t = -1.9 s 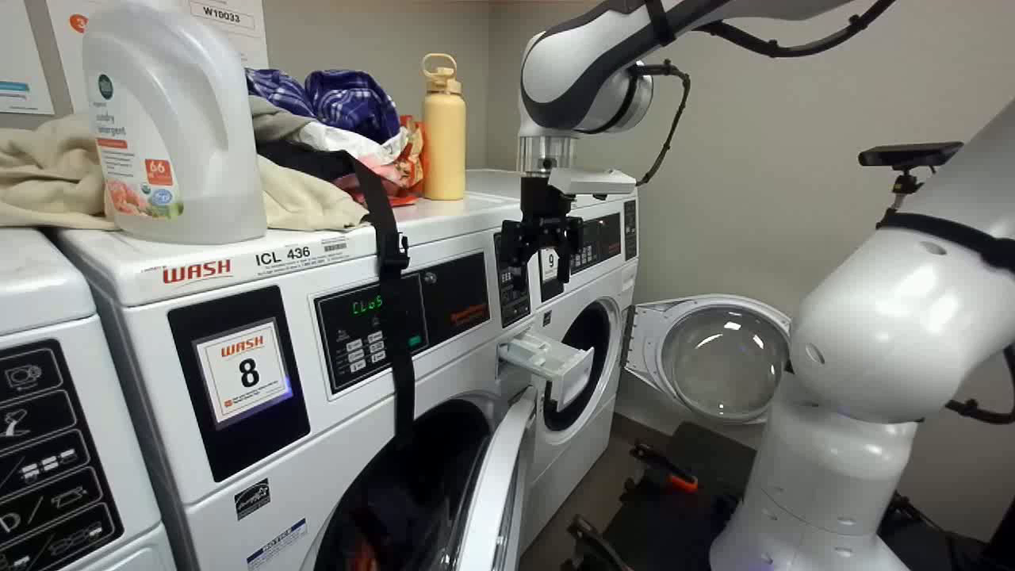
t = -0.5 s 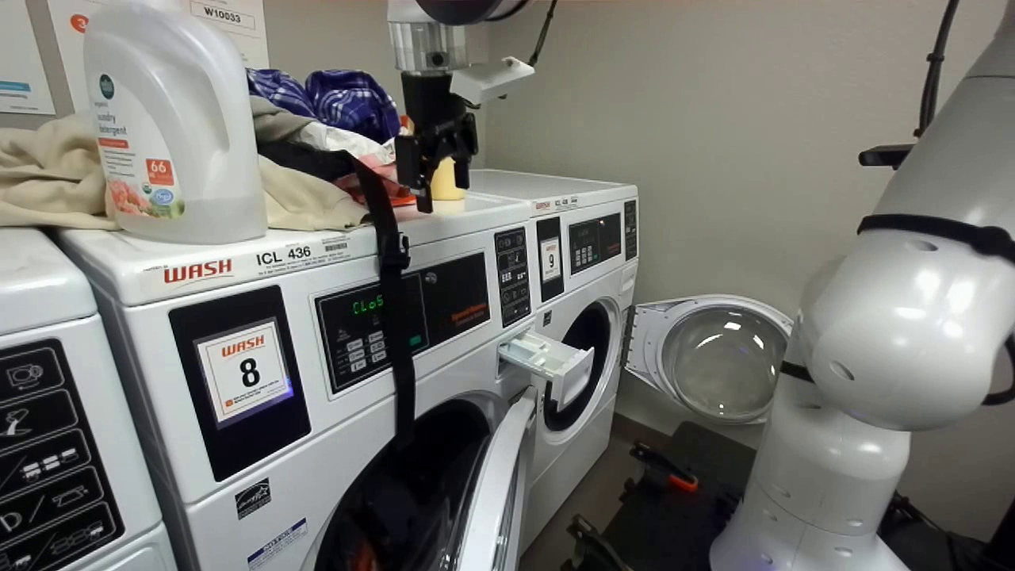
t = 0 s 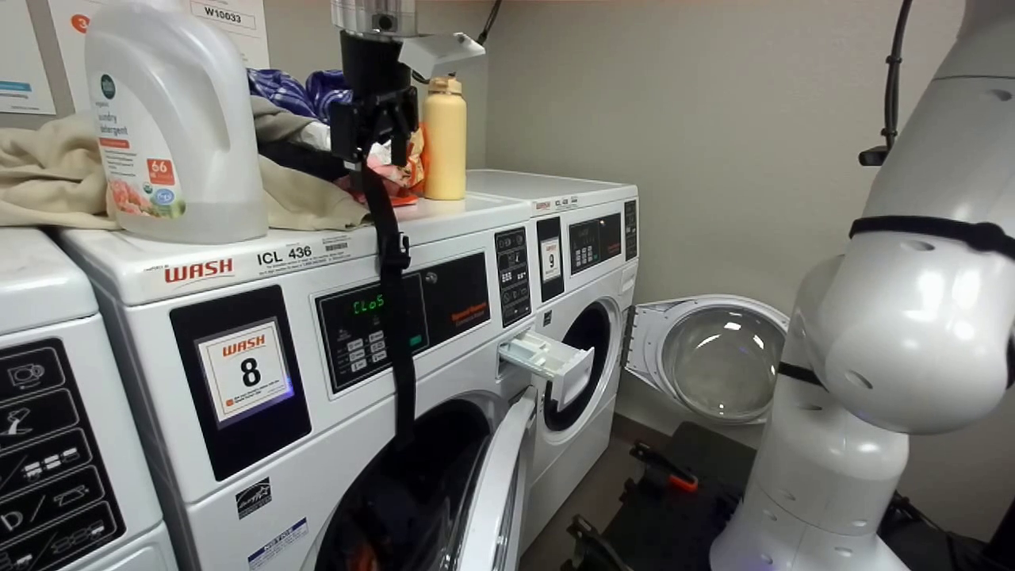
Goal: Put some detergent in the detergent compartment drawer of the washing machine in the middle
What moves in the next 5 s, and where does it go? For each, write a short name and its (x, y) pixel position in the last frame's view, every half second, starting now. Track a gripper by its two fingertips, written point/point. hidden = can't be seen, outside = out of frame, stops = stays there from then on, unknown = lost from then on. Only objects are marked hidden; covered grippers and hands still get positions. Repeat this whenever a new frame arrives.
gripper: (393, 164)/(357, 184) (353, 143)/(326, 152) (358, 140)/(337, 143) (303, 117)/(278, 102) (280, 72)/(272, 37) (278, 63)/(304, 12) (271, 104)/(298, 59) (255, 110)/(281, 70) (244, 111)/(270, 76) (219, 108)/(246, 73) (206, 107)/(236, 71)

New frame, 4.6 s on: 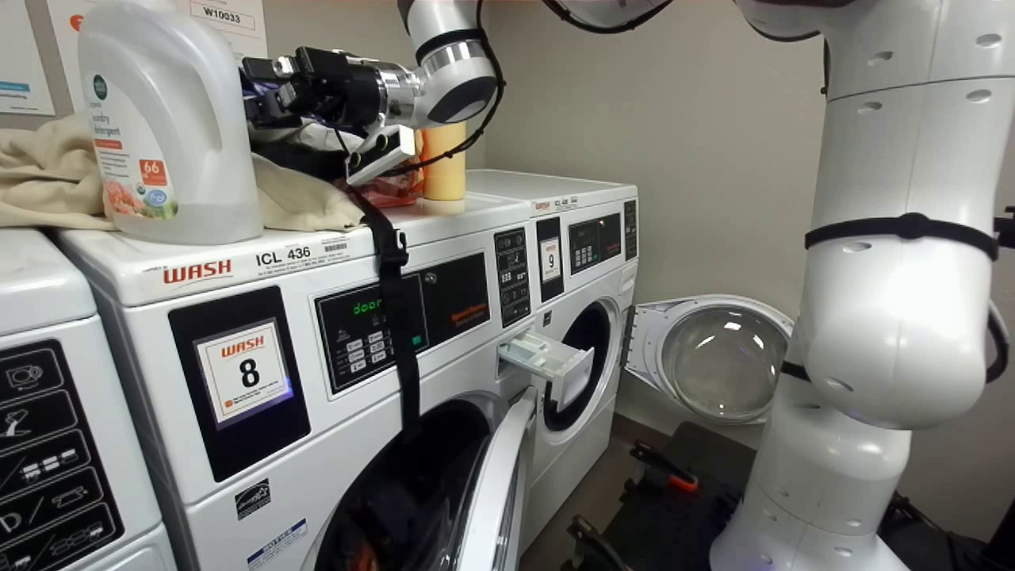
translucent white detergent bottle: (168, 127) (165, 126) (162, 125) (161, 125) (161, 124) (159, 123) (140, 111) (138, 95) (173, 62) (221, 31) (290, 29)
gripper: (216, 108)/(243, 73) (204, 106)/(235, 69) (196, 96)/(231, 57) (188, 86)/(216, 54) (190, 82)/(199, 71) (175, 72)/(182, 60) (125, 57)/(123, 46) (105, 45)/(94, 36) (102, 3)/outside outside outside

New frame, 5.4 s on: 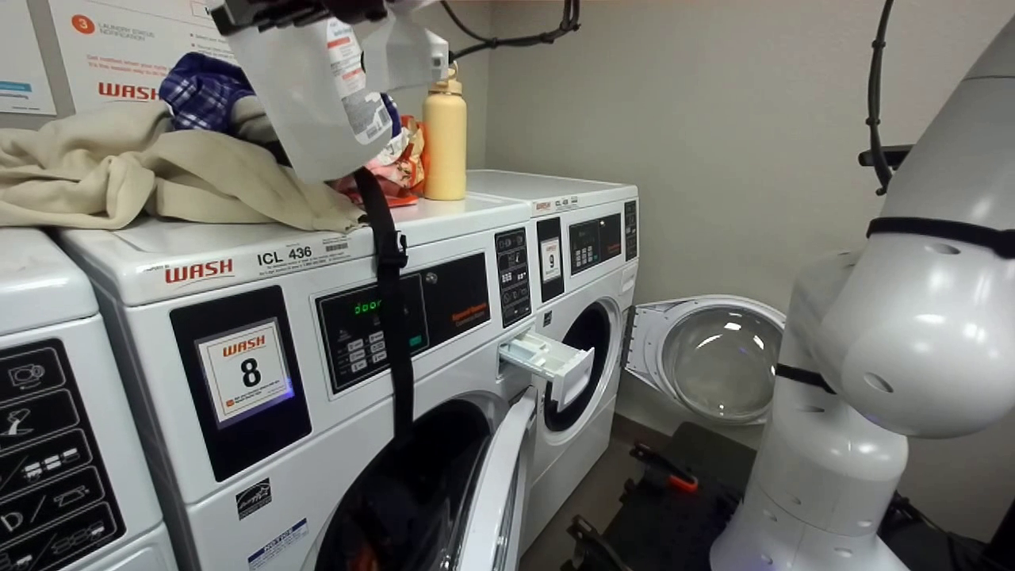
translucent white detergent bottle: (303, 68) (297, 95) (308, 116) (345, 105) (354, 111) (403, 105) (482, 108) (513, 118) (544, 128) (552, 148) (542, 172)
black strap with buckle: (390, 285) (392, 285) (399, 281) (417, 271) stops
gripper: (244, 27)/(224, 27) (241, 55)/(222, 56) (256, 85)/(237, 86) (293, 62)/(275, 61) (299, 57)/(277, 55) (351, 44)/(328, 39) (441, 60)/(423, 55) (505, 63)/(490, 55) (526, 81)/(513, 73) (529, 108)/(516, 99) (520, 125)/(509, 115)

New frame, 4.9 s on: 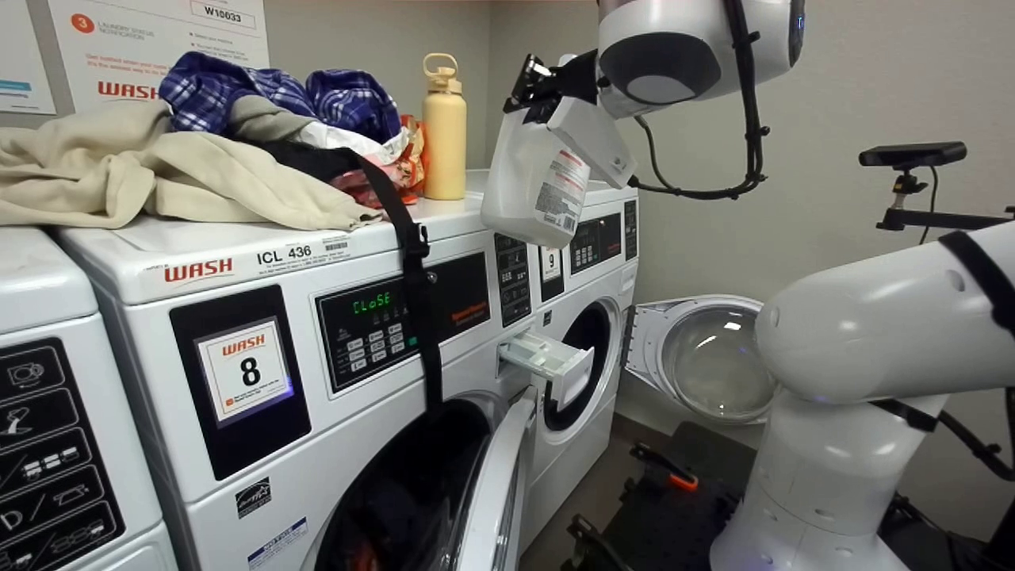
translucent white detergent bottle: (542, 163) (539, 195) (533, 213) (527, 230) (521, 246) (517, 257) (514, 268) (513, 280) (512, 287) (507, 290) (499, 287)
gripper: (521, 119)/(509, 109) (523, 150)/(513, 139) (520, 180)/(511, 169) (513, 190)/(506, 178) (520, 201)/(515, 188) (514, 206)/(509, 192) (513, 220)/(508, 206) (514, 240)/(510, 227) stops

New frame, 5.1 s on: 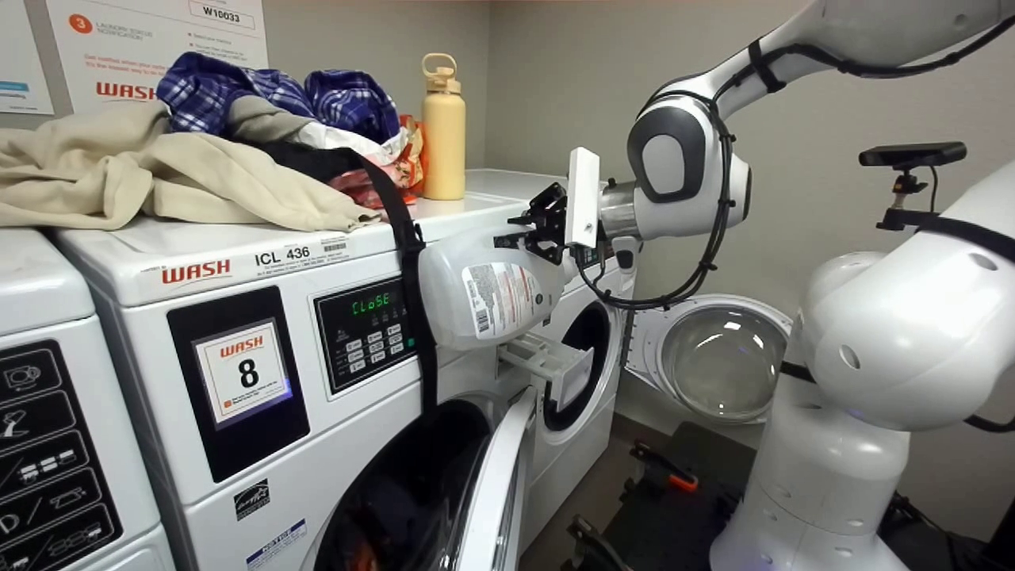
translucent white detergent bottle: (496, 285) (480, 284) (455, 282) (452, 280) (458, 265) (460, 250) (462, 244) (461, 245) (458, 256) (460, 273) (459, 286)
gripper: (510, 241)/(511, 228) (498, 241)/(500, 227) (477, 237)/(479, 224) (475, 236)/(477, 223) (486, 231)/(490, 219) (491, 225)/(496, 214) (496, 222)/(502, 213) (496, 222)/(501, 212) (486, 222)/(491, 211) (484, 228)/(486, 215) (473, 236)/(473, 221)

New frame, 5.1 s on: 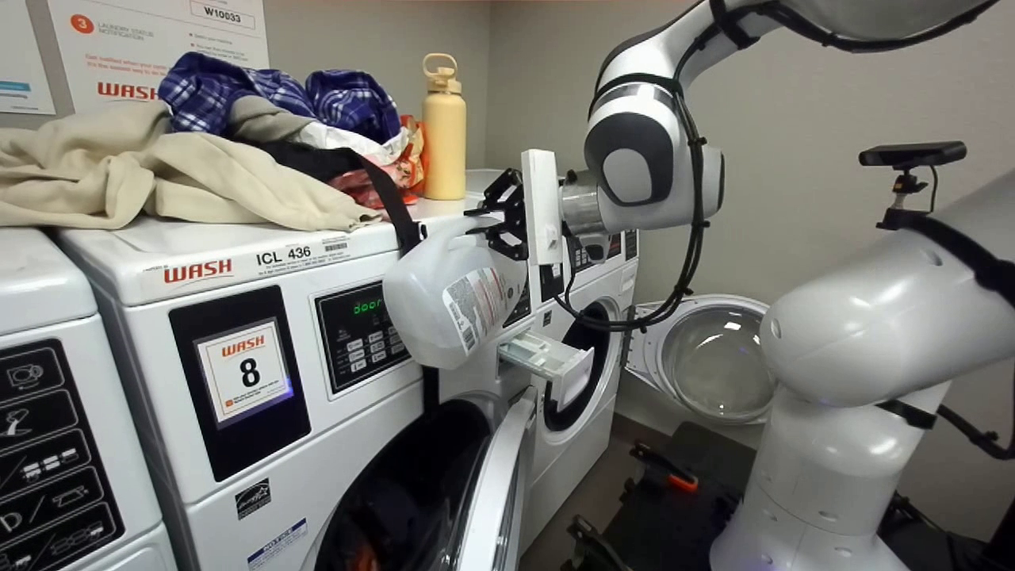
translucent white detergent bottle: (458, 289) (451, 281) (455, 257) (464, 222) (475, 173) (475, 133) (474, 120) (473, 123) stops
gripper: (470, 234)/(469, 219) (459, 220)/(456, 204) (464, 192)/(460, 174) (471, 151)/(465, 134) (478, 106)/(472, 88) (470, 63)/(462, 45) (473, 52)/(465, 37) (462, 69)/(452, 58) (452, 91)/(441, 81) (444, 99)/(433, 92) (447, 104)/(436, 99)

